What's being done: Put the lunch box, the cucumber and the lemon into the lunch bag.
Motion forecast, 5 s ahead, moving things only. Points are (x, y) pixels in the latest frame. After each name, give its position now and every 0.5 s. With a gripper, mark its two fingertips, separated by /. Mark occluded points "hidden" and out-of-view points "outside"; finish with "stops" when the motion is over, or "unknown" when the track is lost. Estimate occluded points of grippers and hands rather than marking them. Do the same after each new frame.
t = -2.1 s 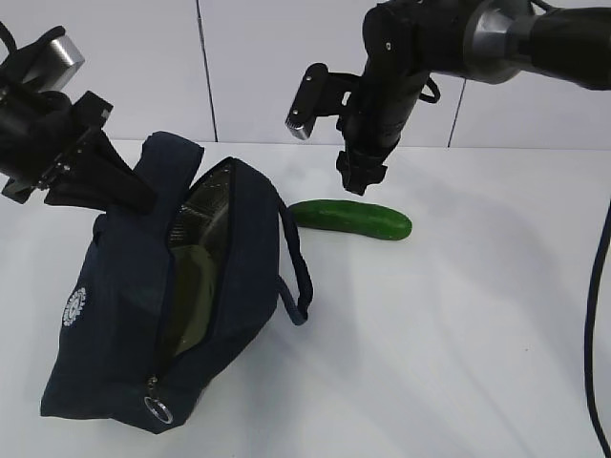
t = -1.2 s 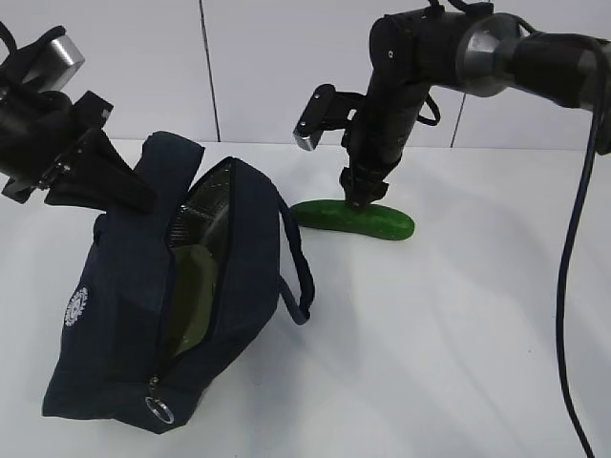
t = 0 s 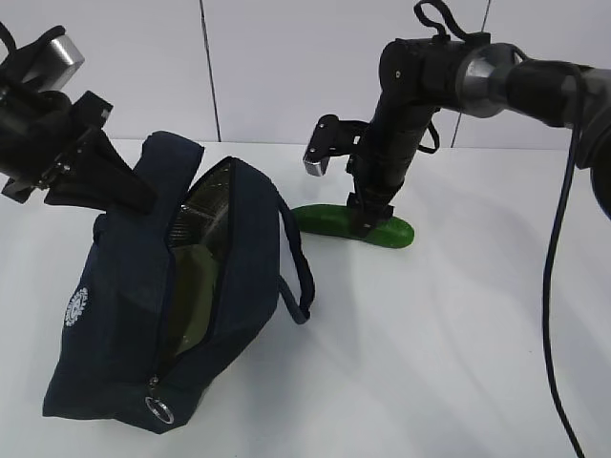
navy lunch bag: (172, 286) (172, 286) (172, 281) (174, 272) (177, 264) (178, 260) (179, 258) (185, 254) (182, 256) (180, 257) (177, 257)
green cucumber: (353, 225) (355, 226) (346, 132) (285, 152) (225, 171) (210, 186) (204, 197) (205, 235) (197, 259) (193, 266) (191, 267)
pale green lunch box: (181, 305) (181, 305) (185, 301) (188, 293) (192, 285) (193, 281) (194, 280) (197, 275) stops
robot's left gripper: (158, 208)/(158, 208) (158, 208)/(158, 208) (159, 194)/(159, 194) (161, 178)/(161, 178) (161, 176)/(161, 176) (161, 175)/(161, 175) (164, 173)/(164, 173) (171, 170)/(171, 170) (171, 173)/(171, 173) (167, 172)/(167, 172) (165, 171)/(165, 170)
robot's right gripper: (346, 238)/(350, 212) (347, 239)/(350, 220) (323, 140)/(347, 135) (257, 62)/(286, 72) (187, 181)/(223, 187) (184, 199)/(219, 204) (171, 200)/(205, 208) (159, 225)/(193, 229) (146, 242)/(189, 243) (182, 195)/(224, 191) (260, 176)/(299, 174)

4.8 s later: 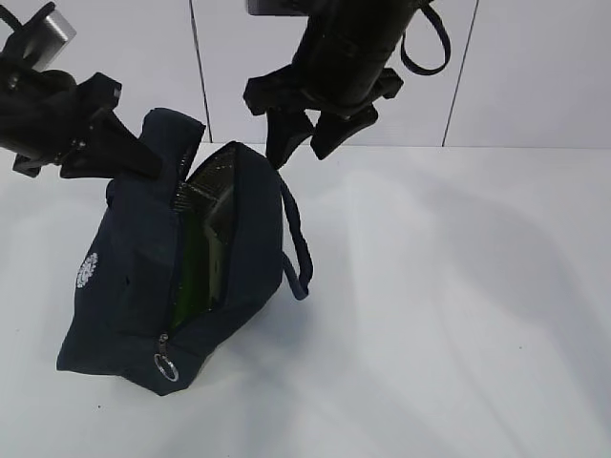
navy lunch bag: (178, 257) (175, 258) (174, 258) (172, 258) (170, 258) (168, 258) (215, 242) (265, 226) (319, 235) (326, 247) (331, 255)
green cucumber: (192, 267) (190, 267) (189, 267) (188, 267) (187, 268) (186, 268) (230, 257) (275, 245) (322, 260) hidden hidden
pale green lunch box: (194, 274) (192, 274) (191, 274) (189, 274) (188, 274) (186, 274) (230, 260) (277, 246) (324, 255) (331, 264) (336, 269)
robot's left gripper: (165, 170)/(166, 170) (163, 173)/(163, 173) (162, 173)/(162, 173) (162, 174)/(162, 174) (161, 175)/(161, 174) (162, 178)/(162, 178) (189, 144)/(189, 144) (233, 148)/(233, 148) (294, 185)/(294, 184) (297, 181)/(297, 181) (297, 193)/(297, 193)
robot's right gripper: (260, 170)/(300, 160) (239, 191)/(277, 197) (225, 215)/(260, 225) (226, 212)/(248, 219) (237, 222)/(245, 225) (242, 215)/(243, 216) (279, 166)/(281, 166) (329, 163)/(330, 163) (365, 169)/(367, 169) (383, 176)/(385, 176) (379, 189)/(381, 189)

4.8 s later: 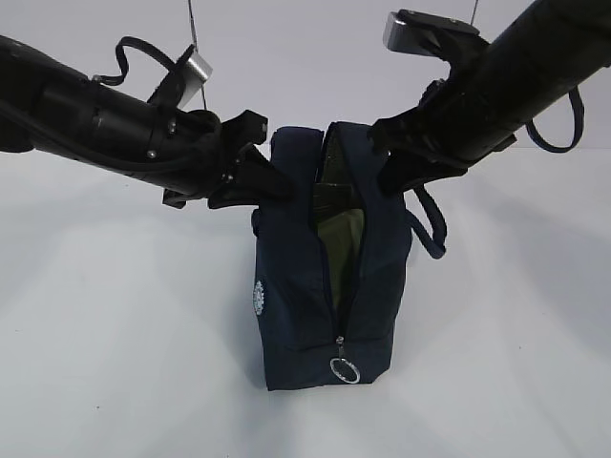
navy lunch bag: (331, 256) (330, 252) (327, 249) (327, 250) (339, 248) (362, 244) (359, 244) (355, 244) (353, 245) (351, 245) (347, 246)
pale green lunch box: (336, 270) (336, 266) (333, 263) (333, 263) (343, 262) hidden hidden hidden hidden (361, 260) (355, 261)
robot's left gripper: (299, 195)/(299, 194) (293, 188)/(294, 188) (292, 186)/(292, 186) (280, 192)/(305, 177) (286, 158)/(315, 142) (257, 129)/(289, 125) (257, 143)/(288, 140) (258, 145)/(288, 143) (234, 148)/(264, 147) (252, 165)/(281, 159) (293, 189)/(323, 181)
robot's right gripper: (379, 189)/(381, 189) (378, 184)/(380, 184) (374, 186)/(377, 185) (353, 186)/(376, 182) (340, 160)/(366, 156) (360, 160)/(385, 153) (339, 162)/(365, 160) (330, 172)/(356, 170) (289, 167)/(313, 169) (290, 159)/(314, 160) (284, 164)/(308, 167)

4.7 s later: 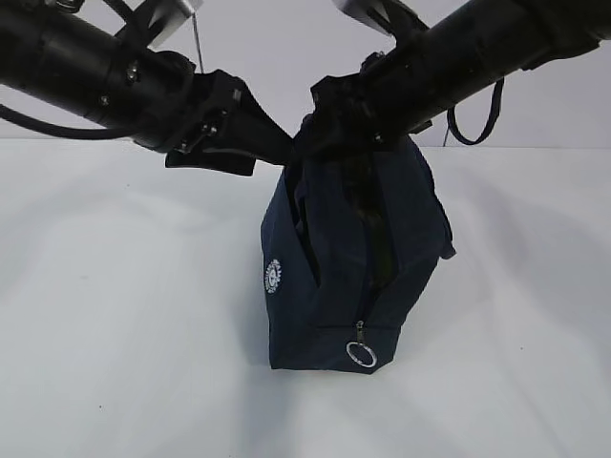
navy lunch bag: (350, 245) (344, 247) (340, 248) stops
pale green lunch box: (361, 260) (351, 262) (344, 263) (341, 264) stops
robot's left gripper: (264, 166)/(294, 157) (288, 194)/(320, 187) (281, 220)/(313, 214) (280, 217)/(311, 212) stops
robot's right gripper: (290, 156)/(314, 157) (283, 166)/(306, 170) (282, 167)/(306, 171) (287, 162)/(310, 163) (382, 159)/(409, 151) (444, 230)/(474, 220) (421, 353)/(444, 333) (376, 400)/(394, 377) (356, 425)/(367, 391) (351, 355)/(364, 326) (351, 375)/(364, 347)

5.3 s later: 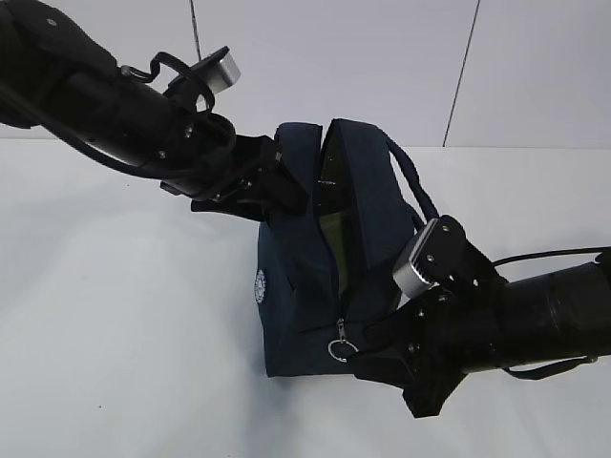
navy lunch bag: (336, 249) (336, 246) (335, 241) (332, 240) (332, 240) (331, 240) (331, 240) (331, 240) (330, 239) (330, 237) (328, 234)
pale green lunch box: (336, 264) (335, 261) (334, 257) (330, 257) (330, 257) (329, 257) (329, 257) (329, 256) (328, 256) stops
robot's left gripper: (280, 212)/(310, 207) (282, 211)/(312, 204) (283, 211)/(312, 204) (297, 207)/(300, 206) stops
robot's right gripper: (350, 373)/(363, 345) (343, 350)/(357, 323) (346, 359)/(358, 332) (344, 362)/(356, 334) (343, 374)/(355, 346) (334, 365)/(346, 339) (330, 369)/(341, 342) (324, 368)/(336, 343) (314, 370)/(325, 345) (313, 358)/(327, 337) (308, 352)/(324, 337)

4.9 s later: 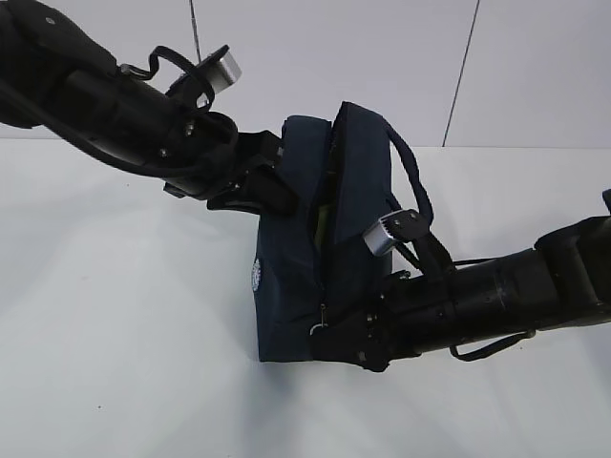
robot's right gripper: (308, 353)/(324, 338) (304, 343)/(320, 328) (304, 344)/(320, 328) (301, 360)/(314, 341) (299, 348)/(309, 333) (300, 345)/(308, 333) (296, 339)/(304, 328) (300, 336)/(302, 333) (302, 334)/(303, 333) (305, 349)/(306, 348) (316, 362)/(317, 361)

